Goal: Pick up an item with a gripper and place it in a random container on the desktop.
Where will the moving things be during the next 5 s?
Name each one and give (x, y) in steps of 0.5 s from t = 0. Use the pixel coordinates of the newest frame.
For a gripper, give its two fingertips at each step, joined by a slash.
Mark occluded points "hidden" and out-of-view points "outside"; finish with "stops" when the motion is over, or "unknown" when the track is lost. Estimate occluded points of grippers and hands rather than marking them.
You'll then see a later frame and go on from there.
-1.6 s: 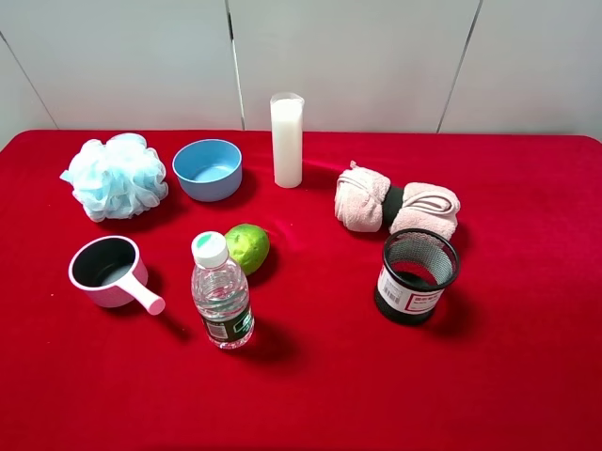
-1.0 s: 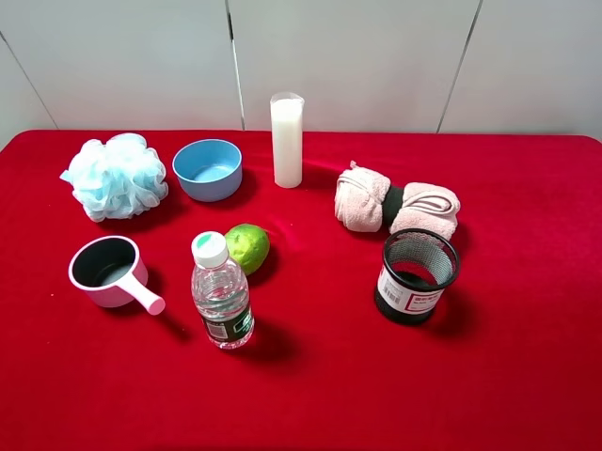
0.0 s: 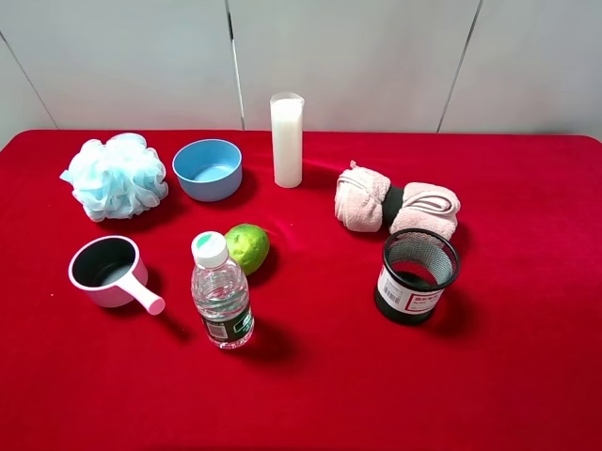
black robot gripper: outside outside outside (355, 17)/(430, 14) (305, 42)/(372, 36) (281, 60)/(343, 54) (273, 91)/(330, 83) (270, 110)/(323, 100) (266, 124)/(318, 114) (263, 134)/(310, 127) (276, 131)/(304, 126)

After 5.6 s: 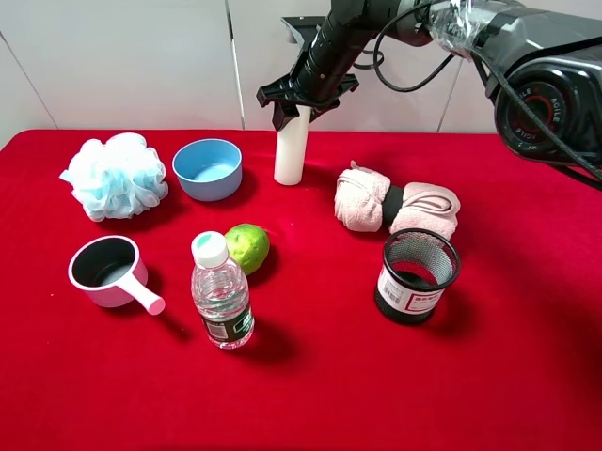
white pillar candle: (293, 139) (299, 130) (308, 116) (319, 93) (332, 68) (359, 63) (402, 76) (441, 121) (456, 173) (450, 209) (438, 238)
black robot gripper: (277, 130)/(307, 123) (283, 120)/(312, 112) (291, 105)/(323, 96) (300, 82)/(336, 71) (310, 56)/(351, 43) (334, 51)/(382, 34) (374, 64)/(431, 44) (415, 105)/(473, 85) (433, 155)/(488, 137) (430, 189)/(481, 173) (421, 217)/(469, 202)

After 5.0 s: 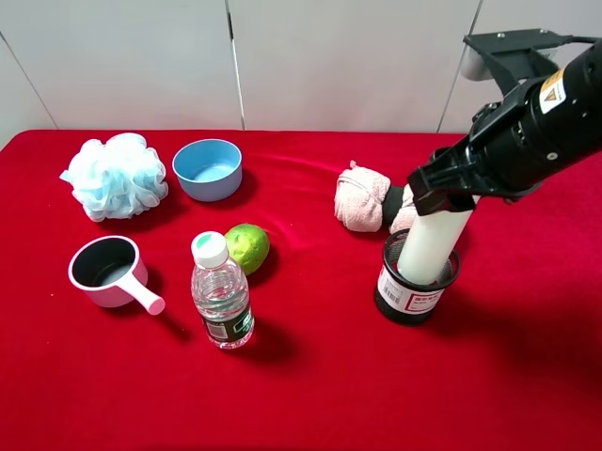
white pillar candle: (439, 236) (429, 258) (425, 261) stops
black robot gripper: (421, 214)/(469, 199) (418, 243)/(461, 231) (413, 246)/(457, 235) (408, 252)/(454, 239) (409, 250)/(466, 233) (409, 248)/(479, 227) (419, 248)/(499, 222) (461, 252)/(550, 222) (519, 245)/(600, 218) (579, 228)/(600, 207) outside

